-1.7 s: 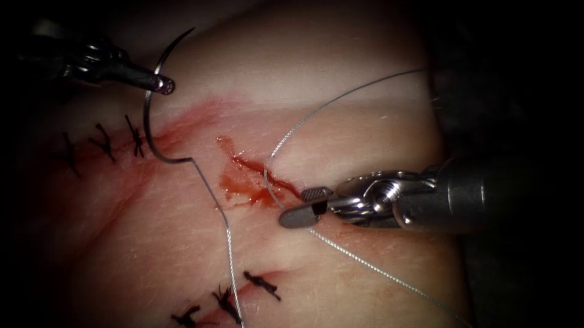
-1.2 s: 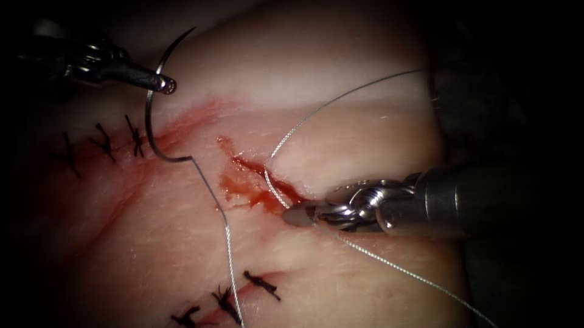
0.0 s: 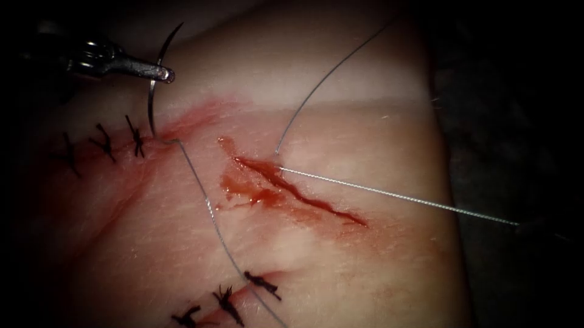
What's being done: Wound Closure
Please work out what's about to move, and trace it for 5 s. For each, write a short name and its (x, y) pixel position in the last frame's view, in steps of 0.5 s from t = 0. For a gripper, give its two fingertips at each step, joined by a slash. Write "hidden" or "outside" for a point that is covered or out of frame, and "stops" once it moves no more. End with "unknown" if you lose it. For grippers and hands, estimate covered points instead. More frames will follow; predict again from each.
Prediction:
curved suture needle: (155, 86) (157, 83) (158, 81) (164, 83) (167, 85) (167, 85) (166, 84) (163, 84) (163, 83) (193, 75) (251, 95)
braided suture thread: (323, 186) (312, 196) (301, 206) (299, 208) (299, 209) (301, 202) (305, 192) (314, 195) (307, 213) (311, 214) (352, 193)
left gripper: (172, 74)/(171, 79) (174, 71)/(172, 76) (175, 69)/(173, 73) (181, 72)/(179, 77) (184, 74)/(182, 78) (184, 74)/(182, 78) (183, 73)/(181, 78) (181, 72)/(179, 77) (181, 71)/(179, 76) (203, 74)/(201, 84) (244, 124)/(240, 140)
right gripper: (516, 229)/(520, 223) outside outside (437, 203)/(455, 179) (277, 210)/(304, 179) (282, 221)/(298, 201) (351, 222)/(356, 216) (461, 241)/(465, 234) outside (443, 162)/(449, 138) (391, 120)/(390, 122)

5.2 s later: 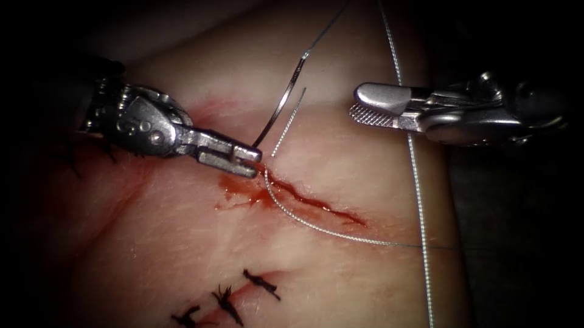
curved suture needle: (276, 113) (284, 109) (289, 106) (287, 107) (286, 110) (284, 111) (293, 109) (298, 112) (293, 114) (287, 121) (297, 109)
braided suture thread: (374, 182) (378, 182) (380, 182) (378, 182) (377, 182) (375, 181) (390, 182) (400, 182) (397, 177) (401, 174) (405, 171)
left gripper: (261, 156)/(255, 174) (278, 154)/(273, 171) (289, 153)/(285, 169) (290, 154)/(287, 169) (290, 153)/(287, 168) (292, 150)/(287, 172) (251, 122)/(250, 135) (230, 109)/(232, 119) (231, 134)/(233, 147) (238, 149)/(234, 169) (259, 171)/(255, 179)
right gripper: (356, 92)/(350, 111) (329, 95)/(328, 108) (307, 84)/(309, 92) (295, 69)/(297, 75) (282, 78)/(285, 84) (274, 84)/(276, 89) (291, 71)/(296, 67) (298, 67)/(305, 56) (284, 65)/(293, 52) (287, 69)/(298, 59) (301, 63)/(312, 53)

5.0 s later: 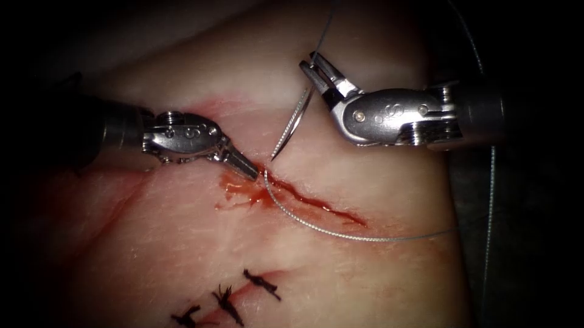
curved suture needle: (297, 109) (293, 110) (292, 111) (278, 121) (275, 125) (267, 131) (260, 137) (260, 140) (262, 142) (265, 143) (268, 145)
braided suture thread: (405, 171) (405, 171) (401, 170) (393, 164) (385, 162) (382, 164) (380, 166) (383, 163) (386, 150) (388, 148) (390, 147)
left gripper: (259, 171)/(255, 179) (265, 165)/(262, 172) (265, 169)/(262, 176) (254, 179)/(248, 182) (250, 175)/(245, 179) stops
right gripper: (301, 63)/(312, 53) (296, 62)/(307, 52) (293, 64)/(305, 54) (267, 75)/(276, 61) (261, 88)/(267, 76) (253, 98)/(259, 85) (246, 107)/(252, 94) (247, 110)/(254, 97) (253, 105)/(259, 93) (261, 102)/(269, 91) (269, 99)/(278, 89)

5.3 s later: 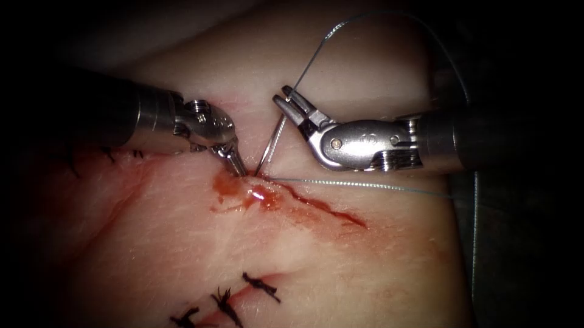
curved suture needle: (270, 146) (271, 145) (271, 144) (276, 142) (282, 139) (282, 139) (282, 139) (277, 141) (268, 147) (260, 157) (254, 168)
braided suture thread: (391, 146) (393, 147) (395, 149) (396, 147) (394, 142) (393, 139) (394, 139) (394, 144) (393, 154) (388, 162) (383, 172)
right gripper: (274, 97)/(284, 87) (278, 98)/(288, 89) (282, 98)/(293, 90) (287, 97)/(298, 88) (289, 94)/(300, 85) (288, 94)/(299, 85) (289, 93)/(300, 84) (288, 96)/(298, 88) (284, 106)/(293, 98) (277, 120)/(285, 114) (267, 137)/(273, 133)

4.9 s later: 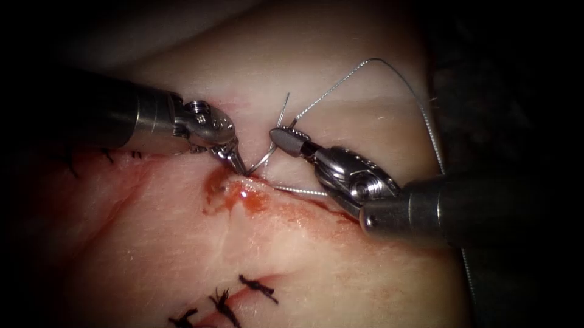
curved suture needle: (255, 167) (253, 173) (261, 182) (262, 181) (263, 176) (262, 176) (260, 180) (271, 178) (261, 173) (244, 164) (228, 144)
braided suture thread: (383, 169) (384, 181) (388, 181) (391, 181) (392, 181) (392, 182) (397, 188) (397, 176) (391, 182) (388, 183) (374, 173)
left gripper: (249, 173)/(244, 176) (253, 159)/(242, 167) (246, 112)/(221, 144) (210, 139)/(191, 168) (231, 174)/(207, 208) (248, 175)/(222, 213) (250, 183)/(240, 200) (259, 175)/(254, 184) (252, 167)/(249, 173) (240, 161)/(236, 168) (230, 139)/(226, 147)
right gripper: (270, 133)/(276, 128) (261, 150)/(266, 147) (270, 159)/(275, 155) (272, 158)/(277, 154) (272, 153)/(277, 150) (272, 157)/(278, 152) (273, 174)/(284, 161) (279, 162)/(300, 133) (297, 149)/(319, 115) (311, 158)/(332, 124) (331, 203)/(353, 169)

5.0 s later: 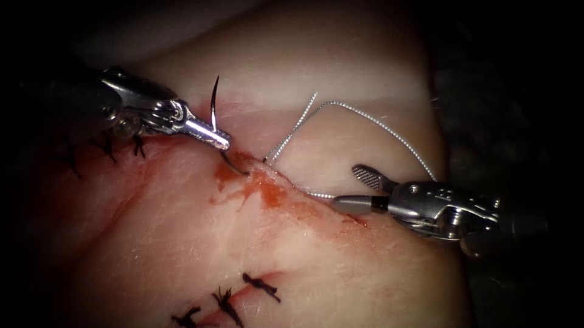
curved suture needle: (228, 144) (214, 104) (209, 92) (206, 88) (198, 59) (188, 47) (185, 45) hidden hidden hidden (199, 25)
braided suture thread: (374, 173) (364, 178) (354, 178) (344, 176) (345, 168) (339, 165) (339, 164) (318, 155) (317, 155) (331, 162) (341, 167)
left gripper: (230, 139)/(226, 147) (222, 97)/(219, 103) (216, 78)/(214, 84) (211, 65)/(210, 72) (199, 31)/(198, 39) (182, 15)/(182, 24) (179, 8)/(179, 17) outside outside outside outside
right gripper: (331, 203)/(353, 169) (300, 155)/(308, 141) (270, 162)/(276, 153) (241, 182)/(246, 175) (229, 214)/(234, 206) (250, 216)/(254, 207) (246, 207)/(260, 159) (243, 203)/(256, 157) (256, 195)/(267, 159) (280, 180)/(287, 159) (299, 169)/(303, 159)

